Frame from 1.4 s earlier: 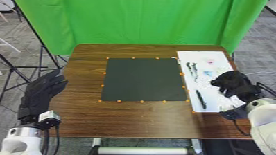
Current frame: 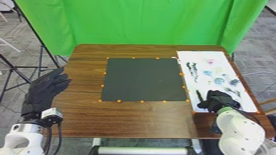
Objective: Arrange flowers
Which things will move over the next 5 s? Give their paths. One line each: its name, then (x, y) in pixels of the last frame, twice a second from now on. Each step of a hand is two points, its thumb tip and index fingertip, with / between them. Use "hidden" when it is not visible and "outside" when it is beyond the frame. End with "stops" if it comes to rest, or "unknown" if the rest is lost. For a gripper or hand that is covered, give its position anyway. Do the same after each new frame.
dense dark green leafy sprig: (201, 99) (201, 99) (201, 99) (199, 99) (200, 99) (208, 100) (209, 100) (209, 101) (209, 101) (209, 101) hidden
right black-gloved robot hand: (198, 105)/(209, 93) (196, 106)/(204, 94) (195, 105)/(201, 95) (193, 104)/(197, 95) (196, 104)/(200, 95) (203, 102)/(208, 92) (206, 94)/(213, 82) (207, 94)/(215, 83) (205, 102)/(212, 91) (203, 104)/(210, 95) (203, 104)/(209, 95)

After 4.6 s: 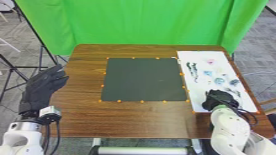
dense dark green leafy sprig: (209, 101) hidden hidden (207, 99) (207, 99) (199, 84) (179, 71) (147, 68) (129, 75) (123, 83) (121, 89)
left black-gloved robot hand: (68, 77)/(61, 65) (68, 77)/(60, 64) (67, 76)/(60, 64) (67, 75)/(59, 63) (66, 75)/(58, 63) (66, 76)/(57, 63) (64, 76)/(55, 63) (64, 75)/(56, 63) (71, 73)/(62, 61) (77, 71)/(69, 59) (82, 69)/(75, 57)
right black-gloved robot hand: (203, 105)/(210, 96) (203, 104)/(208, 95) (203, 103)/(207, 95) (203, 102)/(208, 93) (202, 102)/(208, 93) (195, 90)/(201, 80) (176, 79)/(182, 69) (143, 78)/(149, 67) (126, 84)/(131, 74) (121, 89)/(125, 80) (119, 93)/(121, 84)

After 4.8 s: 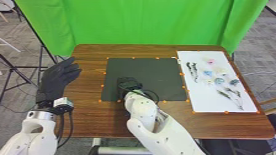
left black-gloved robot hand: (81, 69)/(74, 57) (83, 68)/(76, 56) (83, 69)/(77, 56) (71, 71)/(64, 59) (63, 74)/(55, 62) (61, 79)/(52, 67) (62, 79)/(53, 67) (64, 79)/(55, 67) stops
right black-gloved robot hand: (118, 92)/(121, 84) (120, 93)/(122, 85) (116, 93)/(121, 84) (113, 87)/(121, 76) (134, 81)/(145, 69) (192, 75)/(205, 65) (214, 86)/(228, 76) (228, 101)/(241, 92) (233, 102)/(245, 94) (231, 105)/(241, 96) (232, 105)/(241, 97)

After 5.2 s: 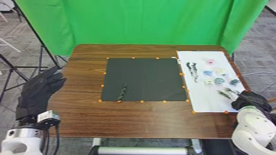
branched sprig with pale green tips: (231, 96) (231, 96) (236, 96) (223, 84) (204, 73) (172, 76) (148, 82) (142, 85) (137, 88) (134, 89) (134, 89)
left black-gloved robot hand: (66, 79)/(57, 66) (66, 79)/(57, 66) (66, 79)/(57, 67) (65, 79)/(56, 67) (63, 79)/(55, 66) (65, 78)/(57, 65) (68, 77)/(60, 64) (69, 76)/(62, 63) (71, 75)/(64, 62) (71, 75)/(63, 63) (68, 78)/(61, 65)
right black-gloved robot hand: (232, 105)/(240, 97) (230, 103)/(238, 95) (233, 101)/(239, 93) (221, 90)/(228, 82) (203, 79)/(209, 70) (171, 81)/(176, 73) (147, 86)/(151, 78) (142, 88)/(146, 80) (136, 91)/(140, 83) (132, 91)/(138, 82) (139, 79)/(148, 69)

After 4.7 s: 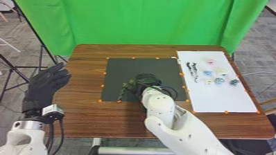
forked dark green sprig: (193, 71) (193, 71) hidden hidden (193, 71) (193, 71) (193, 71) (193, 71) hidden (196, 71) (185, 63)
left black-gloved robot hand: (71, 75)/(63, 63) (67, 79)/(59, 67) (66, 81)/(57, 68) (67, 80)/(59, 68) (68, 80)/(60, 68) (69, 80)/(61, 68) (70, 79)/(62, 67) (71, 79)/(63, 67) (72, 78)/(64, 66) (72, 79)/(64, 67) (71, 81)/(62, 68)
right black-gloved robot hand: (130, 91)/(138, 81) (144, 72)/(156, 60) (180, 69)/(191, 59) (184, 70)/(194, 61) (189, 70)/(197, 63) (185, 73)/(192, 66) (185, 75)/(191, 68) (188, 75)/(193, 68) (189, 77)/(194, 69) (190, 76)/(194, 68) (183, 68)/(188, 59)

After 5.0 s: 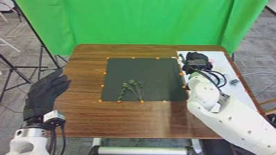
forked dark green sprig: (185, 63) (172, 72) (164, 83) (160, 89) (160, 91) stops
right black-gloved robot hand: (183, 68)/(188, 59) (170, 77)/(176, 68) (164, 87)/(167, 79) (161, 95)/(163, 87) (159, 99)/(162, 89) (156, 100)/(163, 89) (159, 96)/(162, 86) (161, 92)/(166, 81) (162, 87)/(168, 77) (188, 70)/(198, 59) (205, 71)/(215, 60)

